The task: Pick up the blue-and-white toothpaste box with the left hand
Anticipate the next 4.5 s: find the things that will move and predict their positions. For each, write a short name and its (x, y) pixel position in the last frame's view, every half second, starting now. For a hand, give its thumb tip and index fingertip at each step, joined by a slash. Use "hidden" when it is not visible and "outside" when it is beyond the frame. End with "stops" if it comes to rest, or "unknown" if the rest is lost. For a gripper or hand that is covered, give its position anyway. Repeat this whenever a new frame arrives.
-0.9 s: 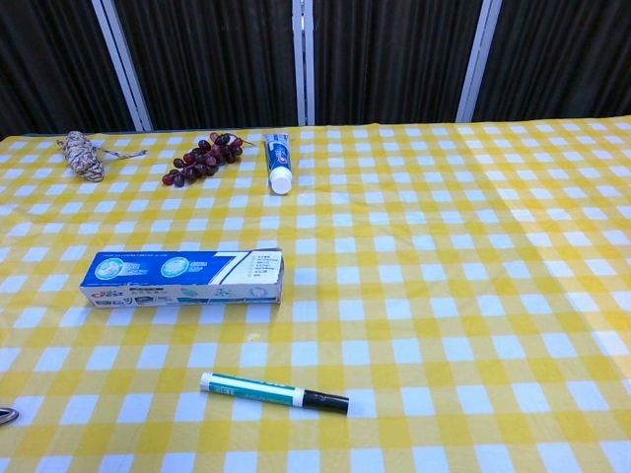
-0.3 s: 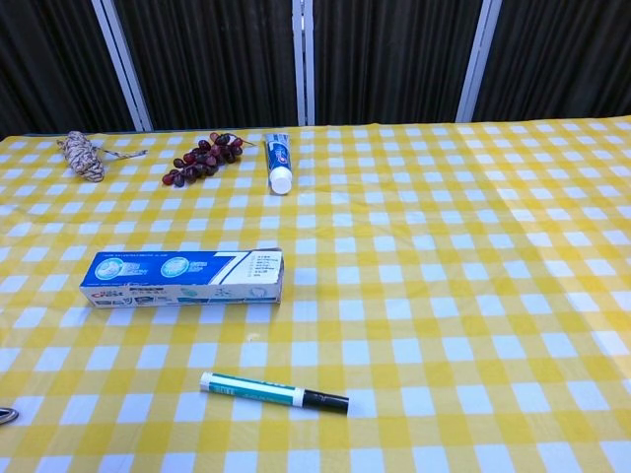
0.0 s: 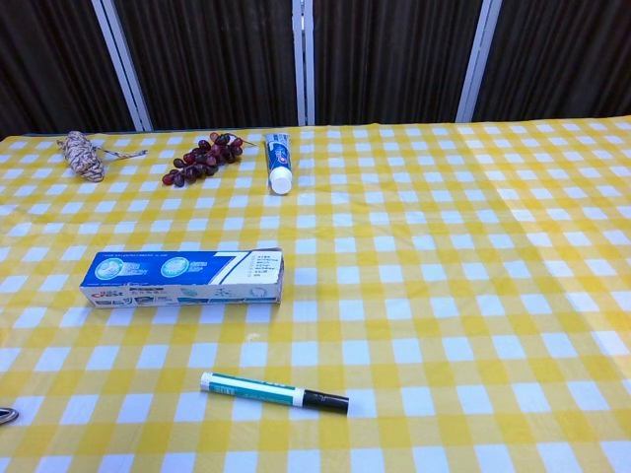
blue-and-white toothpaste box: (183, 278) (183, 278) (183, 278) (183, 278) (181, 280) (168, 276) (144, 208) (94, 106) (94, 42) (97, 27)
large blue-and-white toothpaste tube: hidden hidden hidden hidden hidden hidden hidden hidden (268, 163) (304, 187)
left robot hand: outside outside (95, 278)/(143, 189) (136, 303)/(182, 223) (152, 314)/(187, 248) (154, 301)/(174, 251) (129, 233)/(145, 181) (67, 129)/(89, 75) outside outside

